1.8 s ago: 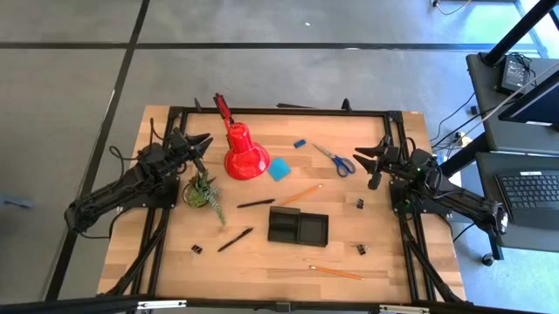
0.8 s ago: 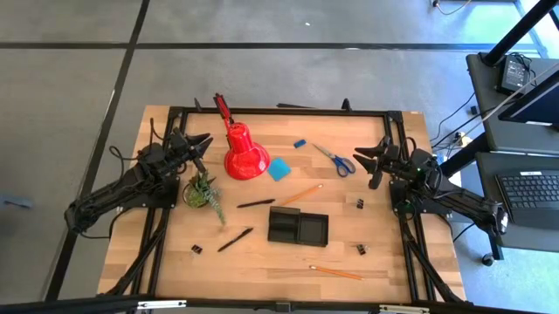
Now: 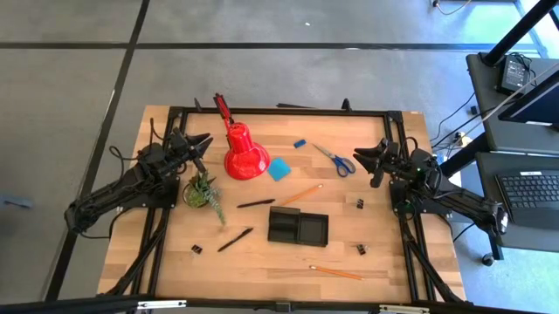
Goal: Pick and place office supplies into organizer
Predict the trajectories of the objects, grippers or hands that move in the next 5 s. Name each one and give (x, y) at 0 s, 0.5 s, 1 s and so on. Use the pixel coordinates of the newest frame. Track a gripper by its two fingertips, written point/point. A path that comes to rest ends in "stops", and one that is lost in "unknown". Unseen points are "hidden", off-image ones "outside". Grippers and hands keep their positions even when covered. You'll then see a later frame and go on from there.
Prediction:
robot's right gripper: (353, 154)/(354, 149) (353, 155)/(354, 150) (350, 155)/(352, 150) (343, 168)/(346, 164) (355, 196)/(361, 192) (357, 204)/(363, 201) stops

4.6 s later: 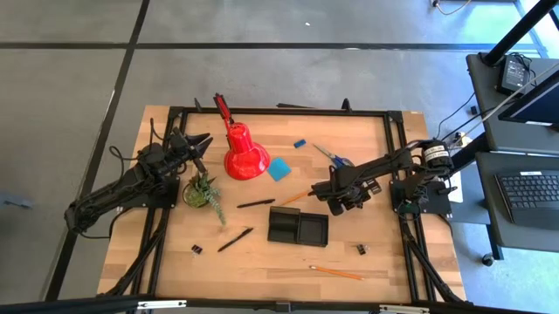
robot's right gripper: (356, 205)/(362, 202) (356, 204)/(362, 201) (356, 204)/(361, 200) (358, 202)/(360, 201) (359, 202)/(360, 202) (359, 202)/(360, 202) (360, 202)/(360, 202) (357, 202)/(357, 201) (355, 200)/(355, 200) (333, 190)/(333, 190) (305, 192)/(305, 192)

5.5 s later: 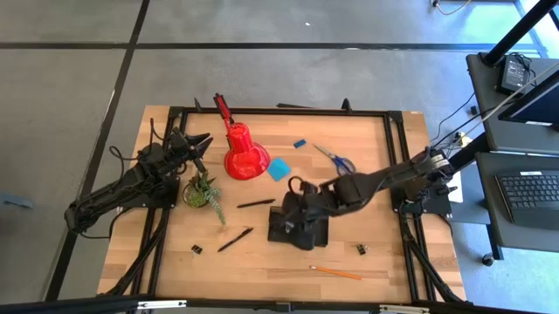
robot's right gripper: (287, 222)/(288, 222) (281, 240)/(281, 240) (282, 240)/(282, 240) (284, 235)/(284, 234) (287, 232)/(287, 232) (287, 232)/(287, 231) (287, 232)/(287, 231) (287, 232)/(287, 231) (287, 233)/(287, 230) (287, 234)/(287, 229) (295, 231)/(295, 226)

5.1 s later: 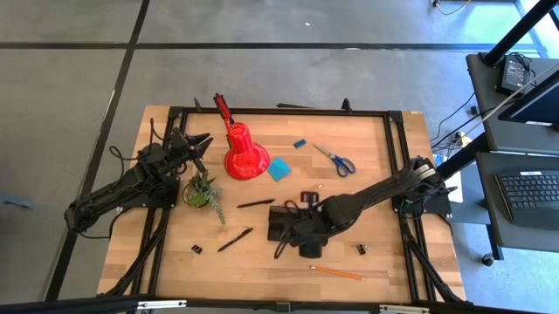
robot's right gripper: (300, 225)/(300, 220) (325, 176)/(327, 172) (343, 150)/(345, 146) (344, 161)/(347, 158) (345, 163)/(349, 159) (341, 164)/(349, 157) (342, 164)/(349, 158) (342, 164)/(349, 159) (342, 170)/(348, 164) stops

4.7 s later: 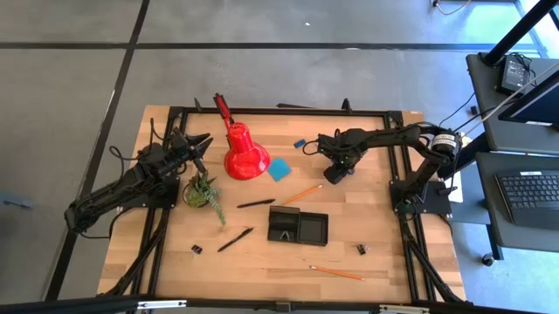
robot's right gripper: (341, 173)/(347, 167) (342, 172)/(345, 169) (342, 171)/(345, 168) (340, 169)/(342, 167) (337, 167)/(339, 165) (338, 170)/(342, 163) (335, 175)/(341, 169) (337, 177)/(343, 172) (336, 175)/(340, 172) (336, 174)/(339, 171) (330, 169)/(333, 166)

